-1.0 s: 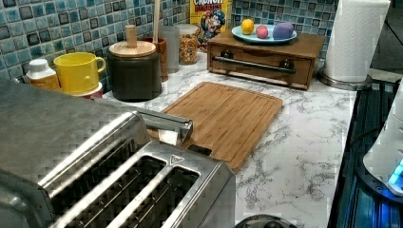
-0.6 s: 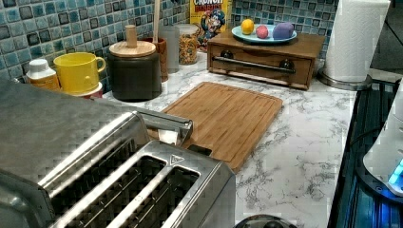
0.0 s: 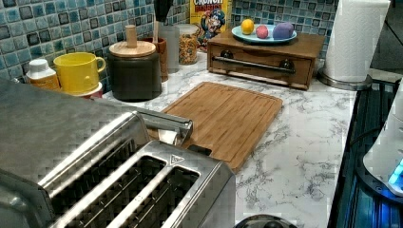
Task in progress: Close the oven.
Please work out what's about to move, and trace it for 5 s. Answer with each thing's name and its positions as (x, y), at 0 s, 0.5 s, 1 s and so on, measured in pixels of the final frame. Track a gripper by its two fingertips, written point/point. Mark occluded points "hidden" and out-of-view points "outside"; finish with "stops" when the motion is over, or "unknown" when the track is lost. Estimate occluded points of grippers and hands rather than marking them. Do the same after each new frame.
glass oven door with metal handle: (131, 134) (131, 134) (131, 134) (131, 134) (131, 134) (131, 134) (131, 134) (131, 133) (130, 130) (128, 126) (123, 121)
black robot gripper: (162, 22)/(159, 21) (173, 54)/(169, 52) (172, 85)/(168, 83) (163, 100)/(159, 99) (157, 110)/(153, 108) (153, 115)/(149, 113) (151, 122)/(147, 120) (154, 122)/(150, 120) (153, 116)/(149, 114) (151, 106)/(147, 105) (141, 95)/(137, 94)

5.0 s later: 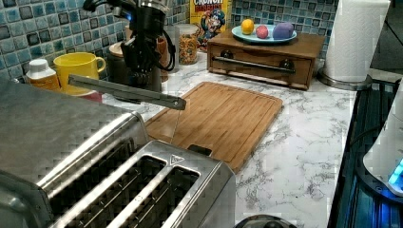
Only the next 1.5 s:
glass oven door with metal handle: (123, 121) (120, 120) (112, 119) (102, 119)
black robot gripper: (141, 95)/(137, 94) (134, 93)/(130, 92) (118, 91)/(113, 90) (97, 89)/(92, 88)

